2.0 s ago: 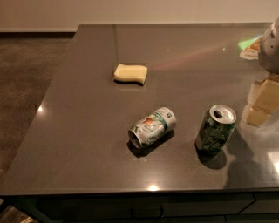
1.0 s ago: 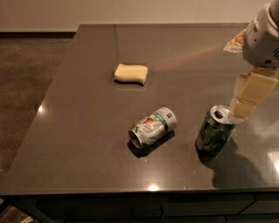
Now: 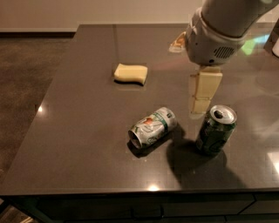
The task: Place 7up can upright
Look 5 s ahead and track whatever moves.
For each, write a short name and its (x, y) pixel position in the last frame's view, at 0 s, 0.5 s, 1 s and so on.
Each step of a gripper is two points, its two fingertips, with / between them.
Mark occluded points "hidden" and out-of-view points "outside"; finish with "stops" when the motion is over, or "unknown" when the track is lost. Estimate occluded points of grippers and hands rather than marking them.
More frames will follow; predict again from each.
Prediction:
silver and green 7up can: (152, 128) (152, 128) (152, 128) (152, 128) (152, 128) (152, 128) (152, 128) (152, 122) (144, 112) (130, 106) (116, 106)
robot gripper: (197, 115)/(172, 50) (190, 126)/(157, 64) (184, 136)/(143, 78) (178, 145)/(131, 91) (176, 150)/(125, 101) (169, 151)/(124, 111) (156, 144)/(135, 123) (153, 137)/(137, 117) (144, 126)/(130, 105) (129, 118)/(118, 95) (111, 117)/(105, 93)

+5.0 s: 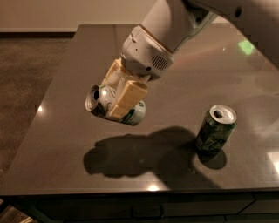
silver and green 7up can: (116, 106) (112, 106) (105, 103) (99, 100) (93, 100) (83, 98) (66, 95) (56, 96) (53, 100) (53, 102) (55, 103)
robot gripper: (111, 117)/(105, 93) (103, 115)/(101, 90) (94, 110)/(95, 87) (87, 106)/(90, 85) (80, 105)/(85, 84) (70, 103)/(76, 82) (53, 101)/(61, 79) (44, 103)/(51, 80) (40, 106)/(48, 84) (38, 110)/(49, 85) (36, 117)/(55, 82)

